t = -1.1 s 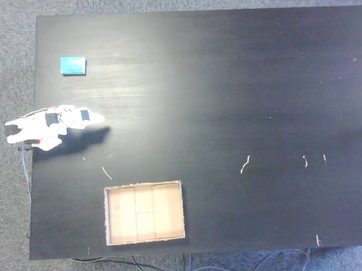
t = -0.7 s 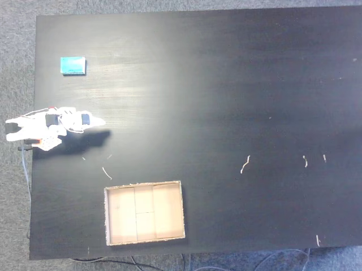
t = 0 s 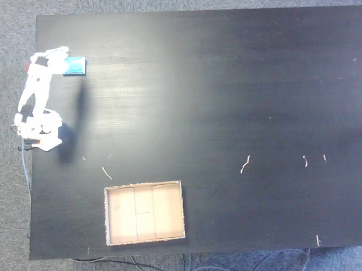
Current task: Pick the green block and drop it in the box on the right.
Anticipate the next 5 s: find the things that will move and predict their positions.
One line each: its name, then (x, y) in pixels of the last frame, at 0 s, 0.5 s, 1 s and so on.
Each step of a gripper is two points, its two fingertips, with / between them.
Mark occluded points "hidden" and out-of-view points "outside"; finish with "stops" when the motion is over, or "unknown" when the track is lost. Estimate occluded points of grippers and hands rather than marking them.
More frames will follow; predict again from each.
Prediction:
blue-green block: (73, 66) (73, 66) (82, 78) (115, 123) (129, 202) (134, 213) stops
gripper: (68, 62)/(68, 51) (72, 78)/(72, 62) (74, 78)/(74, 70) (117, 142)/(124, 137) (130, 204)/(138, 202) (118, 208)/(136, 208) (90, 125)/(92, 122) (106, 127)/(106, 127) (106, 122)/(106, 122) stops

